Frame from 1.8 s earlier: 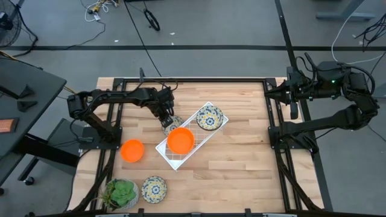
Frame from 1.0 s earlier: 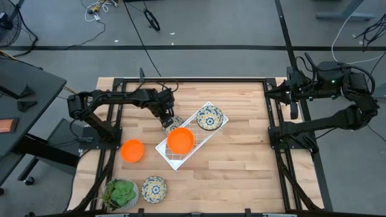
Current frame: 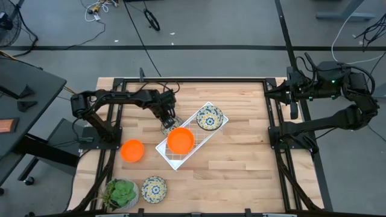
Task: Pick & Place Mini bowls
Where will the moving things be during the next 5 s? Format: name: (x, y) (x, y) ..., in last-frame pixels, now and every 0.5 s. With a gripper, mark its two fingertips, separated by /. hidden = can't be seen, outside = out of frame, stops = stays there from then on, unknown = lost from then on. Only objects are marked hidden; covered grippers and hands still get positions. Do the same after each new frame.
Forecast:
blue and yellow patterned bowl: (173, 126) (170, 127) (168, 117) (169, 102) (171, 98) (181, 99) (189, 101) (196, 101) (204, 101) (208, 109) (209, 114)
robot's left gripper: (168, 118)/(168, 119) (168, 120)/(168, 120) (167, 107)/(167, 107) (165, 90)/(165, 91) (167, 89)/(167, 89) (179, 92)/(179, 92) (185, 93)/(185, 93) (191, 91)/(191, 91) (198, 92)/(198, 92) (203, 103)/(203, 103) (203, 106)/(203, 106)

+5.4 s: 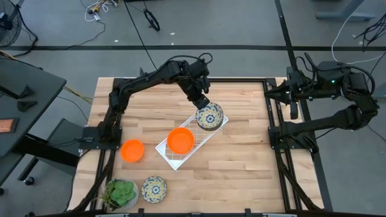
robot's left gripper: (204, 107)/(204, 107) (205, 108)/(205, 108) (204, 106)/(205, 107) (204, 106)/(205, 107) (202, 104)/(203, 105) (200, 103)/(200, 105) (200, 110)/(201, 112) (199, 112)/(199, 114) (182, 114)/(183, 116) (168, 119)/(168, 121) (155, 129)/(154, 131)

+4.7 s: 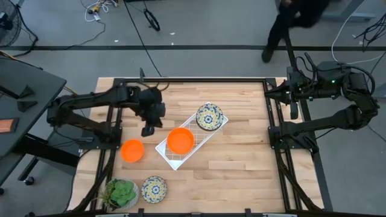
robot's left gripper: (163, 125)/(163, 127) (154, 131)/(152, 133) (146, 139)/(144, 140) (145, 140)/(139, 144) (146, 139)/(140, 144) (144, 138)/(137, 143) (143, 139)/(137, 143) (141, 141)/(139, 143) (140, 143)/(140, 143) (137, 143)/(137, 143) (140, 137)/(140, 137)

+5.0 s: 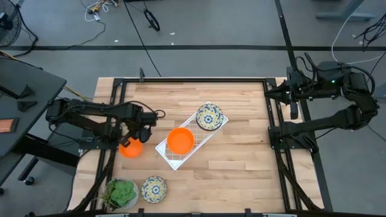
orange bowl: (131, 146) (134, 137) (141, 130) (151, 126) (167, 129) (176, 134) (179, 136) (179, 138) (179, 139) stops
robot's left gripper: (140, 138)/(140, 138) (142, 127)/(142, 127) (146, 115)/(146, 115) (151, 113)/(151, 113) (164, 119)/(164, 119) (173, 123)/(173, 123) (178, 125)/(178, 126) (178, 128)/(178, 128) (178, 127)/(178, 129) (178, 123)/(178, 128) (178, 127)/(176, 131)

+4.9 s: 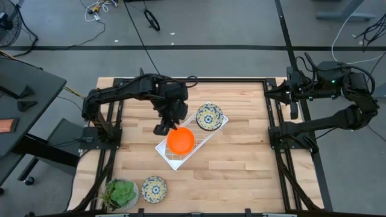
robot's left gripper: (178, 125)/(176, 130) (179, 135)/(179, 135) (176, 135)/(176, 136) (176, 133)/(176, 133) (175, 131)/(175, 131) (167, 134)/(167, 134) (155, 145)/(154, 145) (145, 161)/(145, 162) (143, 170)/(144, 174) (149, 173)/(152, 185) (148, 174)/(151, 184)

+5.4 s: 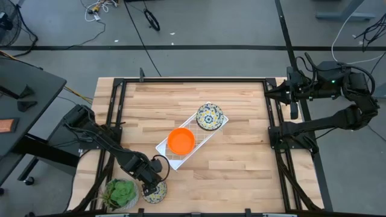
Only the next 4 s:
blue and yellow patterned bowl: (154, 189) (154, 190) (152, 192) (150, 193) (158, 189) (172, 181) (185, 149) (187, 122) (197, 108)
robot's left gripper: (149, 176)/(152, 185) (148, 177)/(150, 183) (149, 181)/(149, 181) (146, 182)/(146, 183) (151, 183)/(151, 183) (167, 174)/(167, 174) (182, 140)/(182, 140) (182, 116)/(182, 116) (193, 101)/(193, 101)

